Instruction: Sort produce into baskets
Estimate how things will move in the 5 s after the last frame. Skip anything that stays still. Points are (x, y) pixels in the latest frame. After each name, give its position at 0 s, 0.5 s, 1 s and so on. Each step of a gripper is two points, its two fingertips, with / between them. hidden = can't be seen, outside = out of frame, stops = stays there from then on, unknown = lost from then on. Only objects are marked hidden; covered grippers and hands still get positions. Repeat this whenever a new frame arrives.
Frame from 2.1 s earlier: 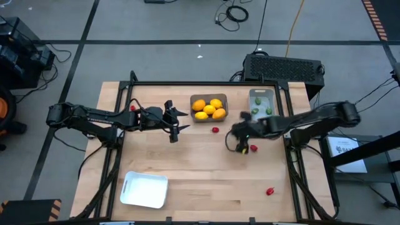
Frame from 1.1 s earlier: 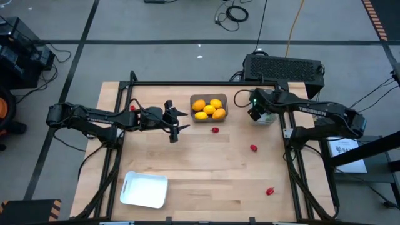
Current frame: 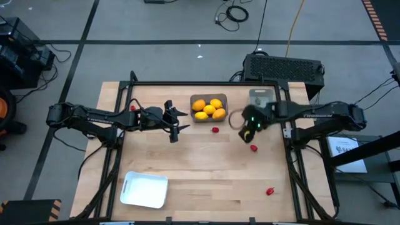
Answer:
small red pepper: (215, 130) (215, 130) hidden hidden hidden hidden hidden hidden hidden (219, 145) (219, 144)
robot's left gripper: (188, 115)/(190, 125) (200, 124)/(200, 135) (217, 128)/(218, 138) (218, 125)/(218, 134) (218, 125)/(218, 134) (218, 126)/(218, 135) (217, 128)/(217, 134) (217, 129)/(217, 133) (221, 133)/(220, 137) (222, 141)/(221, 145) (221, 143)/(220, 147)
robot's right gripper: (241, 132)/(246, 127) (247, 151)/(251, 145) (245, 154)/(249, 147) (245, 155)/(248, 148) (245, 155)/(248, 148) (244, 156)/(248, 148) (244, 156)/(247, 149) (242, 156)/(246, 149) (241, 155)/(245, 149) (238, 156)/(242, 150) (237, 156)/(241, 150)

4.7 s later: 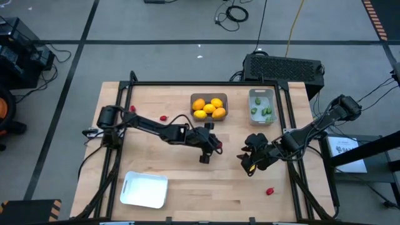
small red pepper: (219, 145) (219, 144) (219, 142) (221, 136) (221, 133) (208, 133) hidden hidden hidden hidden hidden
robot's left gripper: (222, 143)/(221, 147) (221, 143)/(220, 147) (221, 141)/(221, 145) (223, 133)/(223, 137) (226, 129)/(226, 133) (216, 123)/(216, 128) (168, 150)/(168, 154) (153, 177)/(152, 181) (152, 193)/(150, 197) (155, 184)/(153, 193) (164, 173)/(161, 183)
robot's right gripper: (237, 156)/(241, 150) (237, 157)/(241, 150) (235, 159)/(238, 152) (233, 151)/(237, 143) (232, 148)/(236, 140) stops

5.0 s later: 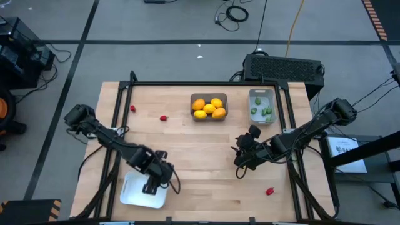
robot's left gripper: (164, 173)/(161, 183) (171, 148)/(168, 158) (164, 122)/(165, 130) (164, 113)/(167, 120) (164, 116)/(165, 123) (164, 116)/(163, 124) (163, 119)/(163, 122) (158, 142)/(158, 144) (150, 167)/(150, 170) (149, 183)/(149, 186) (149, 182)/(148, 190)
robot's right gripper: (231, 147)/(235, 139) (231, 147)/(235, 139) (231, 146)/(235, 138) (231, 146)/(234, 138) (231, 146)/(234, 138) (231, 146)/(234, 138) (231, 146)/(234, 138) (231, 146)/(234, 138) (228, 146)/(232, 138) (223, 142)/(226, 134) (222, 140)/(225, 132)

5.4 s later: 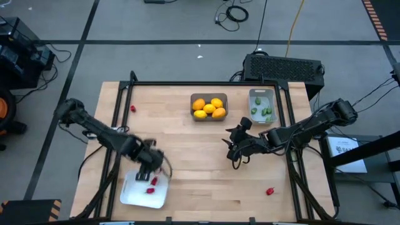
small red pepper: (132, 109) hidden (132, 109) (132, 109) (133, 109) (134, 111) (134, 113) (133, 114) (141, 120) hidden (146, 182)
robot's left gripper: (155, 162)/(153, 170) (151, 119)/(152, 125) (139, 106)/(142, 112) (133, 102)/(138, 111) (130, 105)/(134, 114) (133, 109)/(136, 115) (133, 112)/(136, 116) (134, 113)/(135, 114) (142, 118)/(143, 119) (149, 146)/(149, 148) (149, 179)/(148, 181)

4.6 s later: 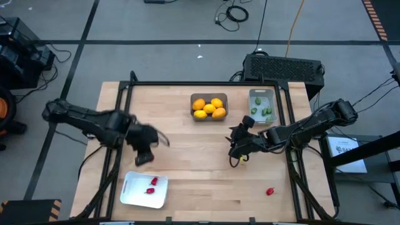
small red pepper: hidden hidden hidden hidden hidden hidden hidden (197, 167) (171, 180) (166, 184) (162, 189)
robot's left gripper: (152, 154)/(152, 156) (149, 182)/(149, 184) (146, 179)/(144, 185) (156, 167)/(153, 174) (164, 151)/(161, 158) (172, 145)/(170, 152) (174, 133)/(174, 140) stops
robot's right gripper: (226, 136)/(229, 129) (221, 136)/(225, 129) (227, 149)/(230, 142) (249, 147)/(255, 142) (251, 149)/(257, 145) (252, 151)/(257, 146) (244, 154)/(245, 152) (200, 165)/(200, 163) (160, 183)/(159, 180) (153, 187)/(152, 183) (165, 187)/(164, 176)

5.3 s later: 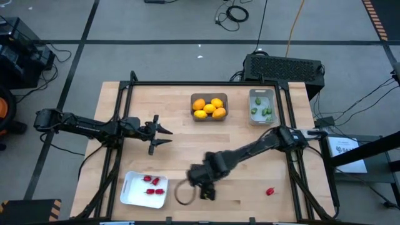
small red pepper: (270, 191) hidden hidden hidden hidden (270, 195) hidden hidden hidden hidden (214, 185)
robot's right gripper: (202, 185)/(203, 175) (254, 198)/(254, 188) (278, 196)/(273, 187) (273, 199)/(269, 190) (268, 198)/(266, 192) (242, 193)/(242, 193) (261, 200)/(260, 194) (273, 200)/(274, 191) (271, 199)/(271, 190) (270, 196)/(270, 194) (217, 187)/(217, 185)

